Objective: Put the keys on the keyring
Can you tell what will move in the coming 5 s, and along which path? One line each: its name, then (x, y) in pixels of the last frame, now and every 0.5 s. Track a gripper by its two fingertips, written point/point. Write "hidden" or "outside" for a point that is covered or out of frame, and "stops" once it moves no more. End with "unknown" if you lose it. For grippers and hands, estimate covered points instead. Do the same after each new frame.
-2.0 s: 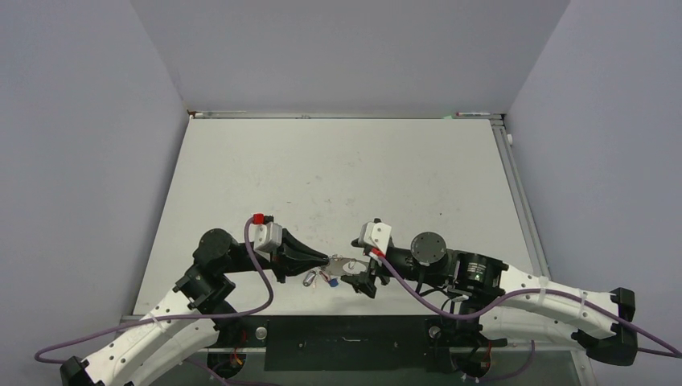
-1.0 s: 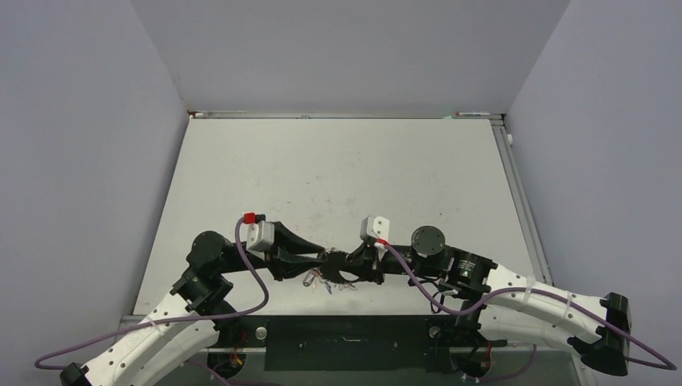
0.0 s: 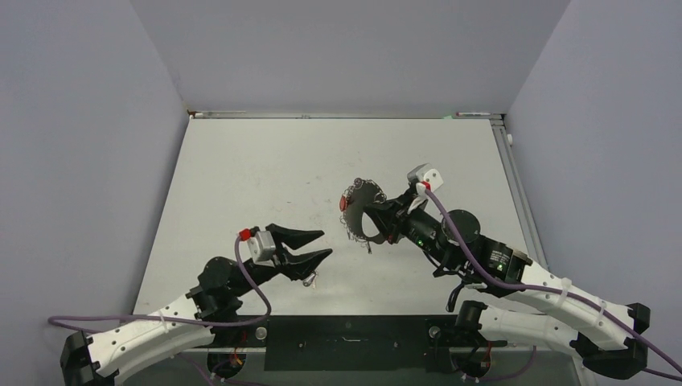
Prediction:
robot's left gripper: (323, 232)/(331, 247) (337, 241)/(344, 255) (342, 238)/(347, 247) (345, 236)/(349, 243) (348, 232)/(352, 240) stops

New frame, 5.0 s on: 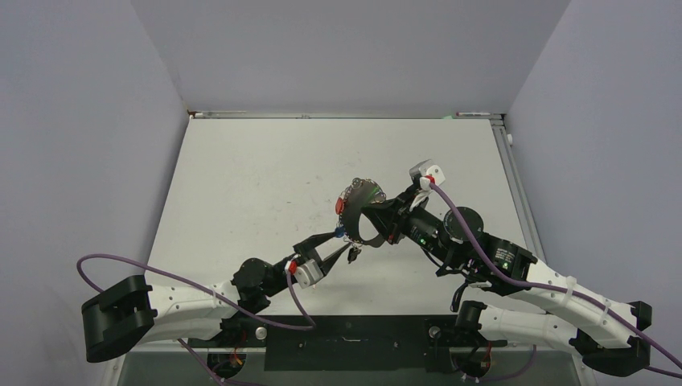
metal keyring plate with tagged keys: (363, 212) (363, 212) (365, 213) (367, 214) (369, 216) (357, 238) (332, 270) (334, 271) (336, 280) (334, 282) (329, 275)
robot's left gripper: (345, 230)/(352, 241) (346, 231)/(351, 239) (348, 233)/(350, 235) (342, 230)/(343, 232) (335, 231)/(336, 233) (336, 235)/(338, 237) (338, 238)/(339, 240) (330, 240)/(331, 242) (327, 255)/(328, 258) stops
robot's right gripper: (362, 208)/(365, 206) (361, 208)/(364, 206) (361, 209)/(363, 207) (370, 206)/(373, 204) (365, 216)/(380, 208) (388, 216)/(413, 204) (389, 219)/(410, 201) (346, 252)/(352, 235) (339, 254)/(343, 236) (334, 261)/(337, 243) (327, 262)/(329, 248)

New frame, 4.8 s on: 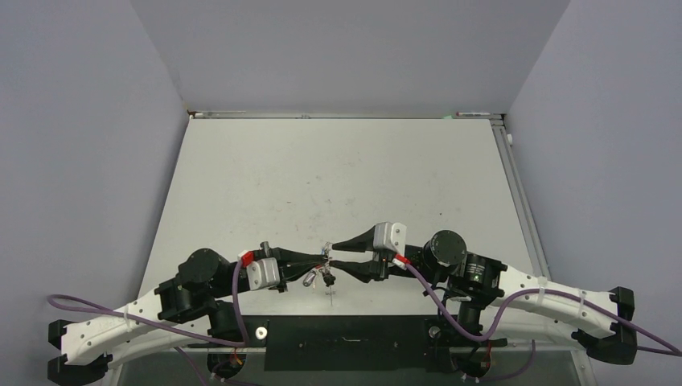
metal keyring plate with tagged keys: (328, 275) (331, 275) (332, 275) (334, 279) (329, 278) (330, 280) (332, 280) (334, 279) (340, 273) (352, 262) (362, 265)
robot's left gripper: (327, 256)/(328, 259) (328, 255)/(328, 258) (328, 256)/(329, 259) (329, 256)/(329, 259) (329, 256)/(330, 259) (331, 256)/(332, 259) (333, 256)/(333, 259) (333, 255)/(334, 262) (322, 249)/(327, 272) (297, 243)/(312, 257) (293, 256)/(311, 259)
robot's right gripper: (329, 262)/(331, 246) (325, 263)/(327, 253) (327, 261)/(328, 251) (333, 261)/(334, 249) (331, 262)/(333, 250) (332, 261)/(333, 252) (333, 261)/(334, 254) (334, 261)/(334, 257) (336, 259)/(336, 255) (356, 247)/(357, 243) (364, 243)/(366, 239)

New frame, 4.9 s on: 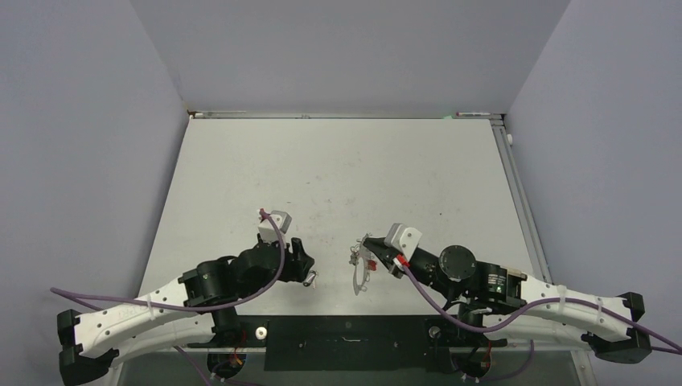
metal keyring plate with tagged keys: (361, 265) (370, 264) (368, 258) (368, 261) (367, 265) (364, 263) (362, 261) (363, 267) (361, 262) (354, 268) (348, 275)
key with black tag: (310, 279) (310, 279) (310, 279) (310, 279) (314, 279) (316, 279) (316, 279) (315, 279) (315, 272) (309, 263) (302, 248)
robot's left gripper: (293, 255)/(311, 259) (294, 260)/(307, 263) (303, 261)/(313, 264) (307, 265)/(315, 267) (310, 267)/(312, 267) (304, 263)/(316, 265) (302, 271)/(311, 272) (305, 272)/(309, 272) (306, 271)/(308, 271) (307, 258)/(309, 259) (300, 239)/(302, 241)
robot's right gripper: (364, 243)/(365, 239) (371, 242)/(374, 239) (375, 243)/(377, 240) (375, 244)/(377, 240) (371, 245)/(373, 242) (368, 246)/(370, 242) (368, 246)/(370, 243) (367, 247)/(369, 244) (366, 247)/(368, 243) (360, 252)/(362, 248) (350, 257)/(351, 253)

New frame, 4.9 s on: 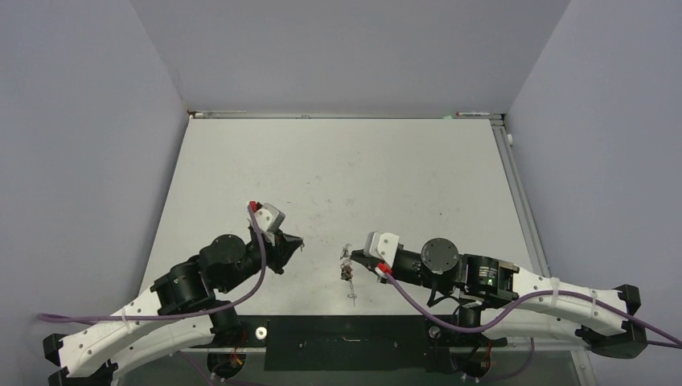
metal keyring plate with tagged keys: (348, 274) (344, 285) (343, 286) (347, 279) (360, 255) stops
key with black tag: (300, 246) (315, 263) (317, 292) (318, 312) (318, 312) (318, 312) hidden hidden hidden hidden hidden
robot's left gripper: (300, 239)/(301, 240) (315, 257)/(316, 259) (320, 265)/(320, 268) (313, 253)/(316, 258) (293, 298)/(303, 300) (296, 314)/(311, 320) (312, 306)/(323, 316) (313, 312)/(320, 319) (311, 314)/(316, 320) (312, 315)/(314, 317) (317, 311)/(318, 313)
robot's right gripper: (350, 257)/(352, 253) (345, 269)/(345, 265) (342, 274)/(342, 270) (349, 260)/(350, 256) (364, 235)/(366, 232) stops

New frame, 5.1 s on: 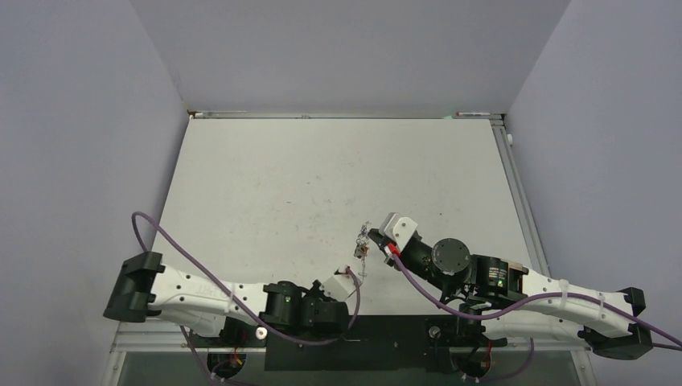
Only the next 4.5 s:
metal keyring plate with tagged keys: (362, 251) (361, 252) (356, 260) (351, 266) (348, 273) (345, 286) (342, 296) (339, 299) stops
key with black tag: hidden (319, 294) (313, 280) (312, 273) (320, 272) (325, 276) (329, 281) stops
robot's left gripper: (318, 308)/(319, 310) (313, 283)/(315, 285) (311, 276)/(312, 278) (311, 269)/(311, 272) (318, 262)/(318, 264) (326, 266)/(327, 269) (328, 281)/(328, 284) stops
robot's right gripper: (368, 233)/(370, 230) (368, 234)/(370, 230) (361, 243)/(362, 239) (354, 249)/(356, 245) (349, 258)/(350, 254) (344, 276)/(344, 272) (343, 282)/(343, 278) (341, 287)/(341, 283) stops

